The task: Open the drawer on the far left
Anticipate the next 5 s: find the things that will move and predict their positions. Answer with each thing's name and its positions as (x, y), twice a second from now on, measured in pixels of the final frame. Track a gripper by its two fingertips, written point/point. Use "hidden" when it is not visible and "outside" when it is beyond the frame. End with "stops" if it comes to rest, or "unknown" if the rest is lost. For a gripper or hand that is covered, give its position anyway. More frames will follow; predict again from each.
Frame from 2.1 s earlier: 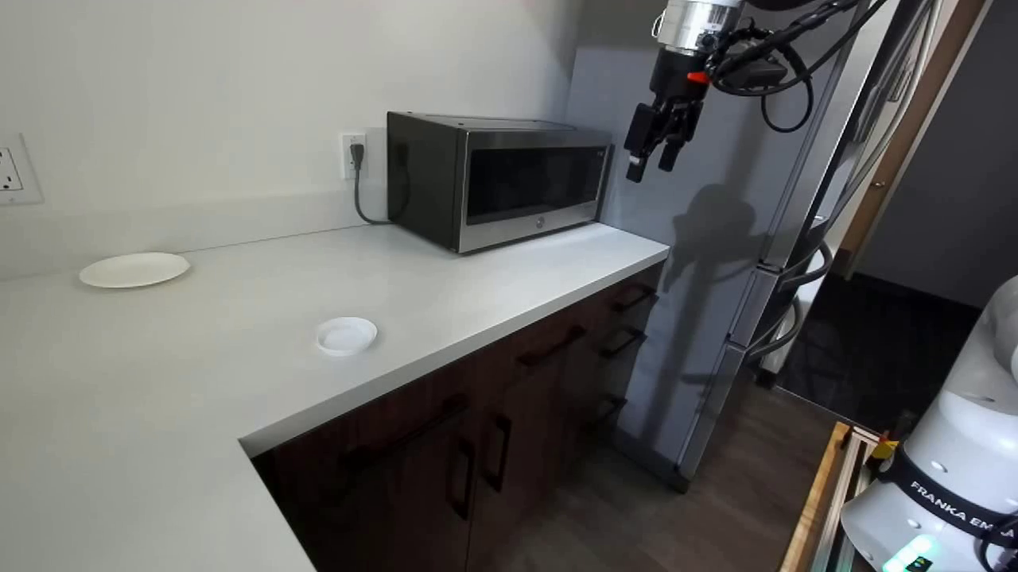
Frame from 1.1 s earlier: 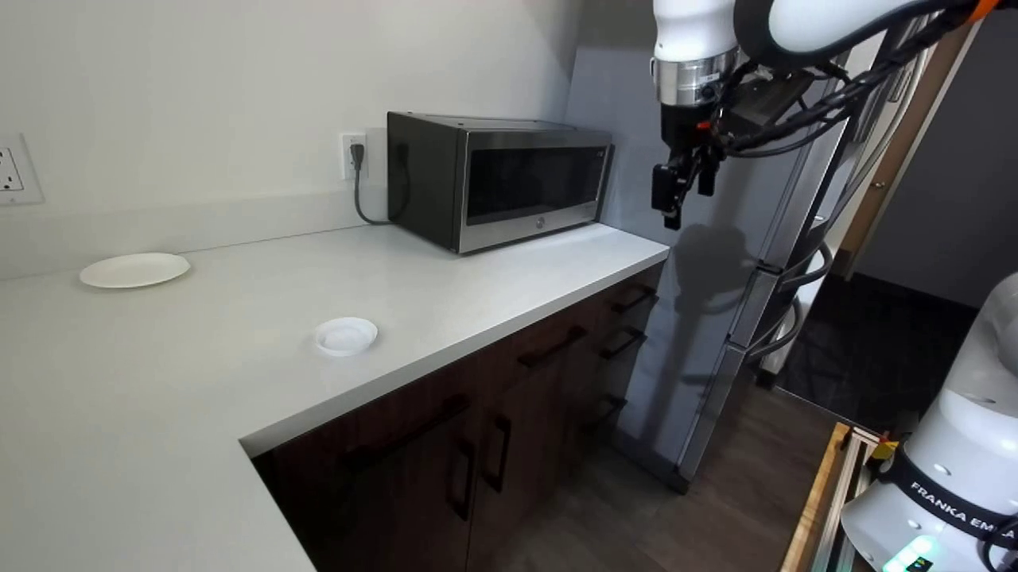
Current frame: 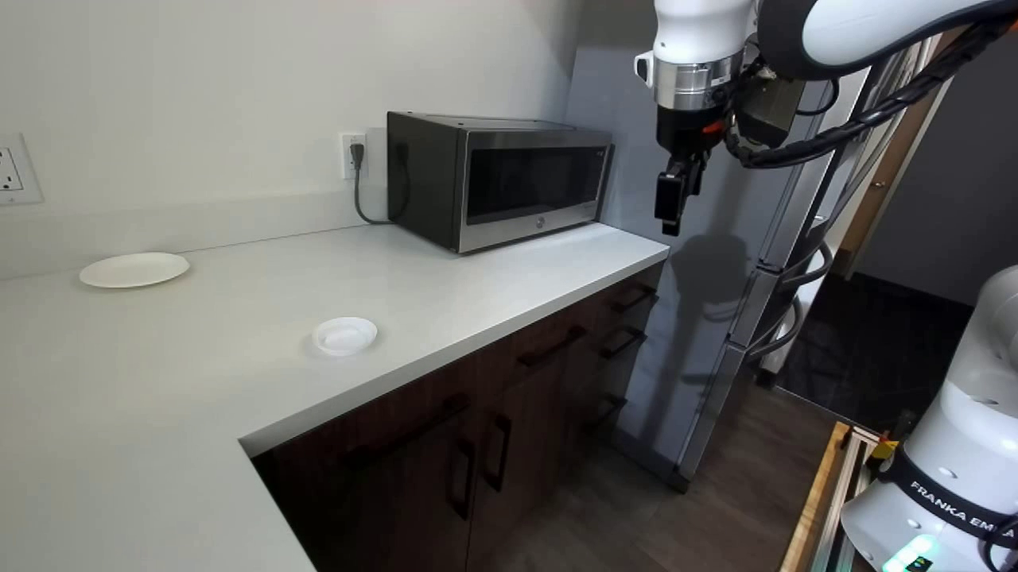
gripper: (690, 192)/(671, 230) (680, 186)/(663, 226) (600, 217)/(602, 269) (571, 222)/(579, 271) (576, 316)/(603, 366) (589, 343)/(622, 392) (554, 376)/(592, 426) (552, 386)/(590, 435) (519, 400)/(555, 450) (508, 397)/(542, 448) (472, 413)/(501, 467)

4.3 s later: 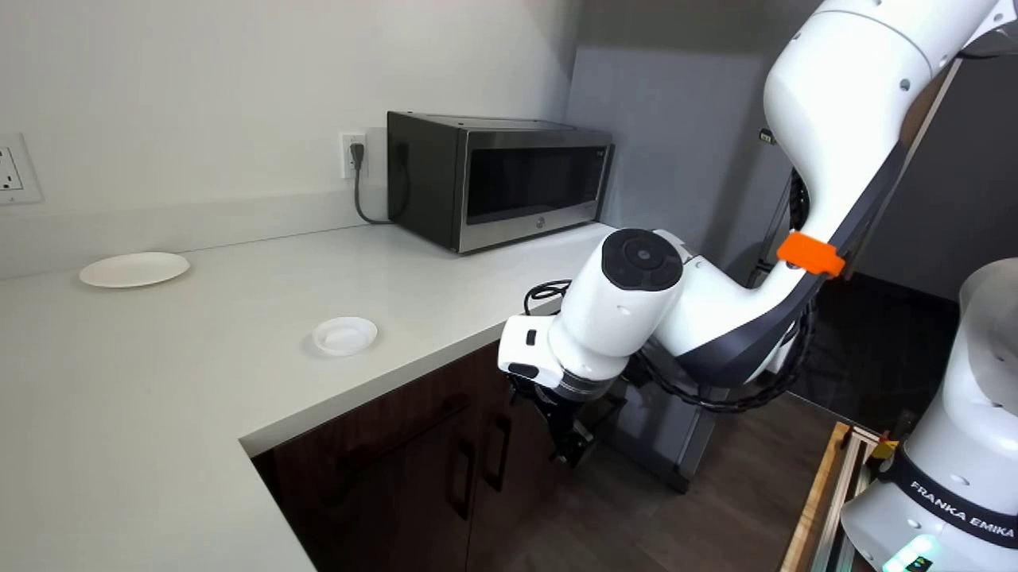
gripper: (515, 403)/(551, 454) (484, 404)/(514, 457) (469, 409)/(497, 463) (451, 406)/(475, 458) (443, 423)/(467, 474) (423, 430)/(451, 481) (410, 432)/(438, 483) (404, 434)/(431, 485) (405, 435)/(431, 486) (422, 451)/(452, 504) (411, 394)/(439, 460)

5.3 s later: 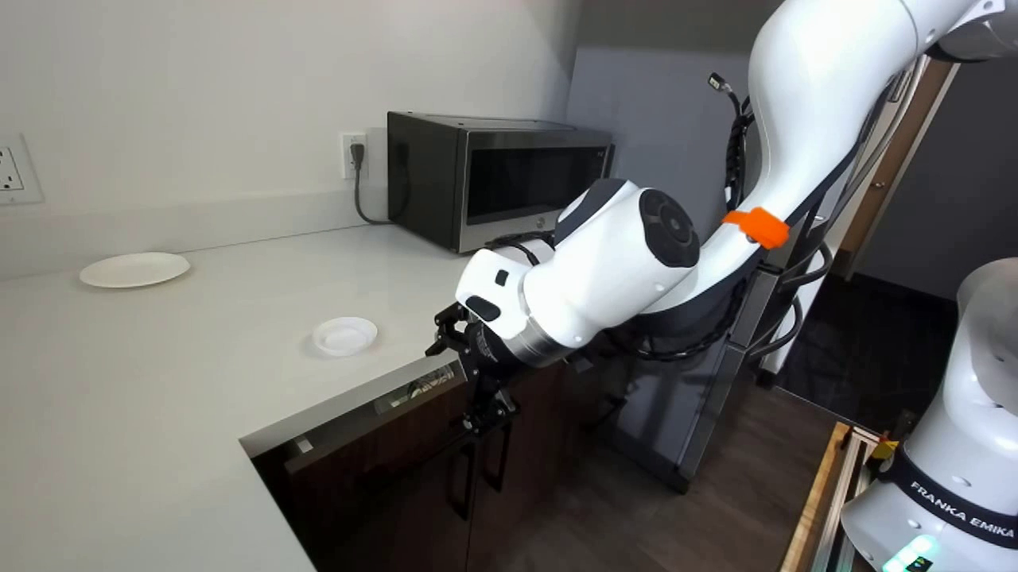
dark wooden drawer: (399, 440) (399, 440) (399, 440) (399, 440) (400, 441) (405, 445) (407, 448) (407, 448) (418, 455) (438, 469) (452, 477)
printed paper cup: (414, 388) (414, 388) (414, 388) (414, 388) (414, 389) (417, 393) (420, 396) (420, 396) (428, 405) (443, 423) (469, 440)
gripper: (429, 354)/(451, 418) (455, 370)/(476, 428) (443, 373)/(462, 429) (427, 384)/(445, 440) (417, 396)/(438, 450) (434, 414)/(463, 469) (438, 399)/(466, 458) (435, 401)/(458, 455) (436, 420)/(462, 473) (489, 467)/(535, 518) (467, 428)/(506, 489)

